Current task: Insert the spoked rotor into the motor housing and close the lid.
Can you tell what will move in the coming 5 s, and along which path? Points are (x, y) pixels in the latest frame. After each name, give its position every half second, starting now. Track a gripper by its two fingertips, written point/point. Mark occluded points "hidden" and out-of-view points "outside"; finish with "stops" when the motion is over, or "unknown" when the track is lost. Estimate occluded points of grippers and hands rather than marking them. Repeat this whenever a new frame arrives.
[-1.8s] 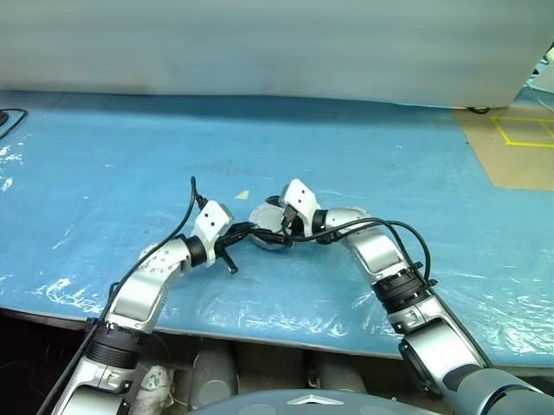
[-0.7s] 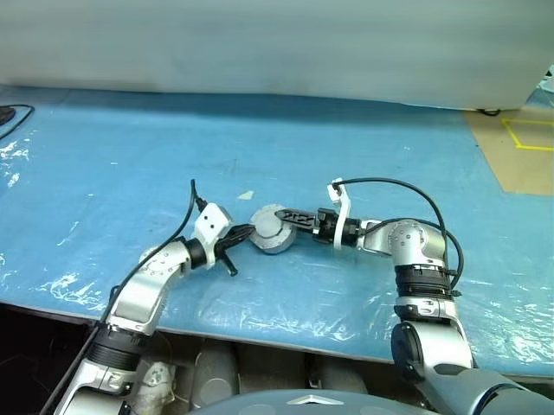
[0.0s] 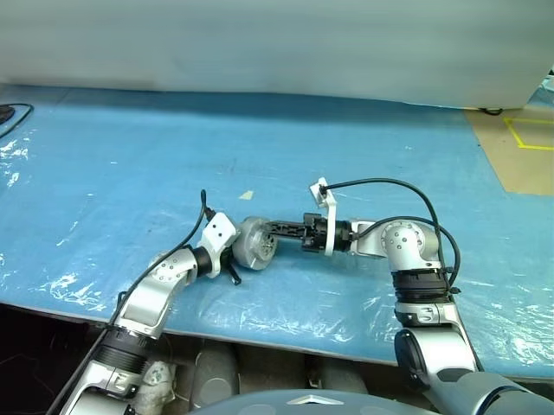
round silver motor housing: (255, 243) (266, 231) (288, 227) (304, 226) stops
left gripper: (251, 232)/(252, 234) (259, 224)/(260, 227) (268, 213)/(269, 216) (273, 210)/(274, 213) (272, 213)/(273, 216) (255, 223)/(256, 226) (256, 226)/(257, 228) (257, 227)/(258, 229) (259, 227)/(260, 230) (272, 224)/(273, 226) (283, 220)/(284, 223)
right gripper: (265, 225)/(268, 233) (276, 211)/(280, 217) (292, 199)/(296, 204) (302, 185)/(306, 190) (299, 181)/(304, 178) (280, 215)/(294, 190) (290, 229)/(299, 204) (288, 230)/(298, 205) stops

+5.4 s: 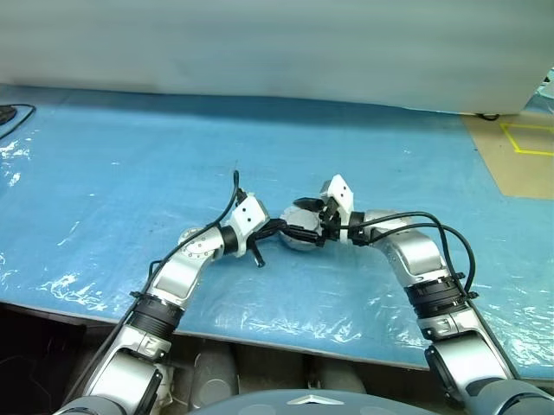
round silver motor housing: (302, 227) (305, 228) (300, 232) (289, 233) (274, 207) (280, 169) (275, 159) (262, 171) (258, 176) (263, 176) (268, 174)
left gripper: (285, 220)/(286, 223) (287, 220)/(288, 222) (284, 217)/(285, 219) (276, 209)/(277, 211) (242, 188)/(245, 191) (240, 180)/(237, 190) (244, 171)/(239, 186) (258, 172)/(252, 187) (257, 170)/(253, 187) (259, 172)/(255, 188) (262, 171)/(258, 188)
right gripper: (280, 227)/(293, 202) (301, 214)/(319, 208) (304, 219)/(307, 229) (302, 221)/(303, 232) (290, 195)/(291, 208) (296, 163)/(294, 177) (293, 154)/(292, 169) (281, 164)/(280, 179) (277, 169)/(278, 183) (280, 160)/(281, 180) (282, 150)/(284, 177)

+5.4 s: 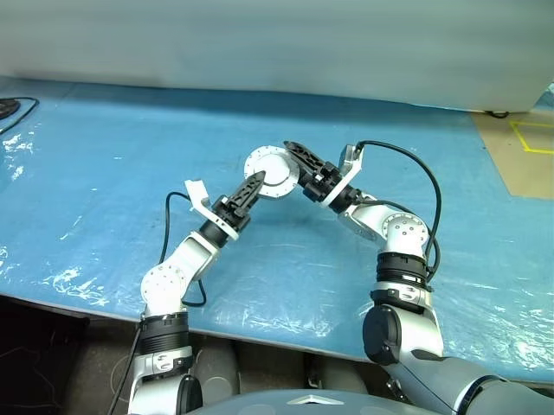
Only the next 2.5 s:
round silver motor housing: (272, 172) (270, 169) (224, 149) (179, 170) (163, 178) (163, 180)
left gripper: (265, 171)/(260, 188) (263, 168)/(259, 185) (216, 148)/(218, 165) (176, 166)/(175, 179) (159, 168)/(162, 180) (162, 149)/(137, 161)
right gripper: (284, 142)/(287, 174) (285, 138)/(287, 170) (288, 135)/(290, 156) (284, 134)/(287, 152) (282, 135)/(286, 152) (279, 140)/(283, 151)

